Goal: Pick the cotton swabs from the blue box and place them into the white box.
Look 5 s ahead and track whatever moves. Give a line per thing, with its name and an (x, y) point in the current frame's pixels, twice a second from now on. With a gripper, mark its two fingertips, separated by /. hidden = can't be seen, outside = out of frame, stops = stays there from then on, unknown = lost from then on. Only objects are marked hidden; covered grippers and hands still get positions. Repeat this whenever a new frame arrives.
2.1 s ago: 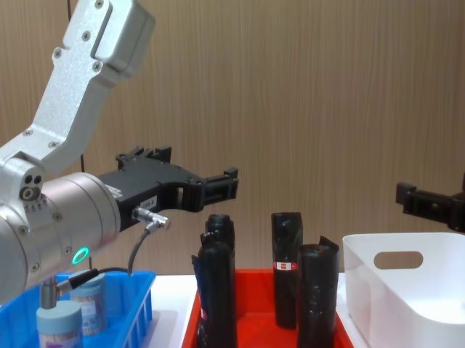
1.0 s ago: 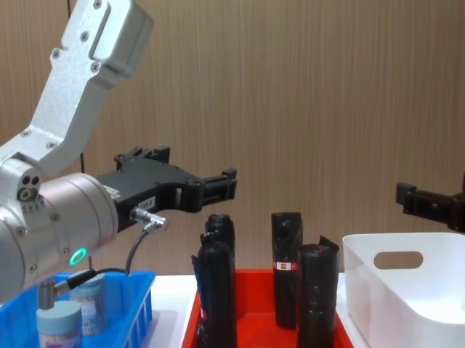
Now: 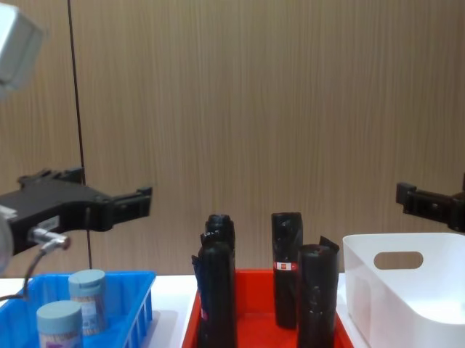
blue-lidded cotton swab jar: (61, 339) (61, 339) (61, 339) (61, 339) (61, 339) (61, 338) (62, 338) (64, 337) (70, 322) (79, 289) (96, 246)
left gripper: (81, 181)/(147, 201) (25, 212)/(97, 227) (5, 244)/(75, 255) (10, 269)/(77, 276) (28, 292)/(88, 295) (40, 307)/(95, 309) (47, 312)/(96, 316) (56, 316)/(95, 319) (68, 305)/(100, 307) (77, 273)/(110, 274) (92, 230)/(128, 234)

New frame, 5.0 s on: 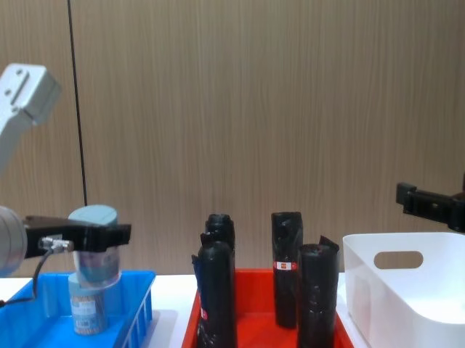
blue-lidded cotton swab jar: (96, 246) (127, 239) (164, 235) (185, 224) (189, 213) (162, 211) (168, 213) (200, 217) (221, 219) (232, 219) (234, 219)
left gripper: (92, 230)/(128, 234) (123, 219)/(158, 222) (164, 215)/(192, 217) (189, 205)/(210, 206) (195, 194)/(211, 195) (169, 192)/(182, 193) (170, 193)/(182, 192) (202, 195)/(215, 195) (224, 198)/(238, 198) (235, 198)/(248, 199) (237, 198)/(251, 199)
right gripper: (400, 194)/(464, 183) (400, 194)/(464, 183) (400, 194)/(464, 183) (400, 194)/(464, 183) (400, 194)/(464, 183) (400, 194)/(464, 183) (400, 194)/(464, 183) (400, 194)/(464, 183) (400, 194)/(464, 183) (396, 196)/(461, 185) (375, 207)/(436, 193)

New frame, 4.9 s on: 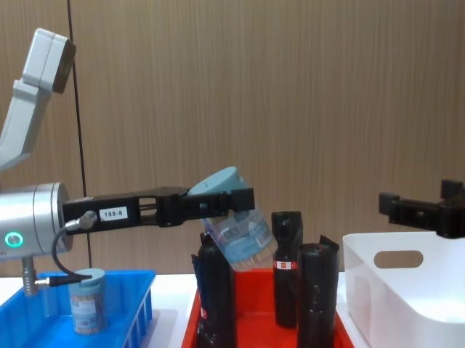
blue-lidded cotton swab jar: (234, 219) (235, 219) (235, 219) (235, 219) (235, 219) (234, 219) (233, 220) (230, 221) (234, 218) (257, 208) (305, 187)
right gripper: (383, 204)/(445, 191) (344, 220)/(397, 203) (306, 225)/(354, 206) (269, 231)/(311, 209) (240, 239)/(279, 217) (218, 243)/(254, 221) (205, 244)/(232, 226) (205, 245)/(217, 235) (210, 242)/(222, 232) (235, 230)/(246, 222) (285, 207)/(296, 201)

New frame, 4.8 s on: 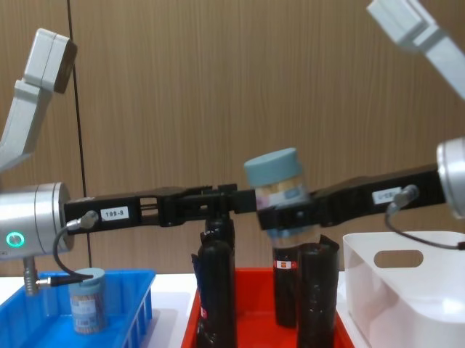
blue-lidded cotton swab jar: (282, 199) (341, 169) (400, 166) (441, 195) hidden hidden hidden hidden hidden hidden hidden
left gripper: (233, 194)/(253, 201) (233, 194)/(253, 201) (233, 194)/(253, 201) (233, 194)/(253, 201) (233, 194)/(253, 201) (234, 195)/(253, 202) (235, 200)/(259, 208) (235, 208)/(271, 220) (230, 211)/(276, 226) (222, 209)/(272, 227) (208, 196)/(263, 217)
right gripper: (262, 219)/(272, 212) (319, 188)/(332, 183) (377, 183)/(392, 179) (419, 212)/(436, 209) (431, 243)/(459, 238) (430, 255)/(464, 248) (420, 252)/(464, 241) (406, 229)/(463, 216) (400, 206)/(462, 194) (400, 194)/(464, 183) (400, 194)/(464, 183)

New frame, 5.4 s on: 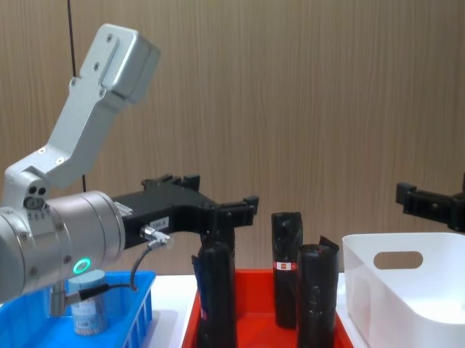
black garbage bag roll: (317, 312) (317, 312) (317, 312) (317, 312) (317, 312) (317, 312) (317, 312) (317, 312) (317, 312) (316, 311) (314, 300)
left gripper: (196, 186)/(255, 209) (176, 166)/(240, 190) (170, 161)/(236, 184) stops
right gripper: (400, 194)/(464, 183) (400, 194)/(464, 183) (399, 195)/(464, 184) (397, 197)/(464, 186) (378, 215)/(440, 202) (352, 237)/(410, 223) (327, 258)/(380, 243) (305, 276)/(353, 260) (299, 276)/(335, 263) (293, 274)/(318, 264) (290, 257)/(310, 251)

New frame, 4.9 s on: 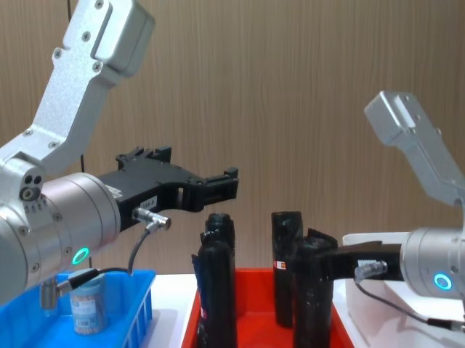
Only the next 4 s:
black garbage bag roll: (313, 307) (318, 272) (357, 217) (397, 163) (429, 168) (438, 217) (435, 252) (428, 283) (424, 302)
right gripper: (289, 265)/(310, 258) (292, 228)/(313, 224) (335, 173)/(356, 172) (378, 118)/(398, 119) (410, 126)/(433, 126) (417, 175)/(441, 174) (415, 192)/(450, 188) (410, 201)/(459, 194) (408, 207)/(464, 197)

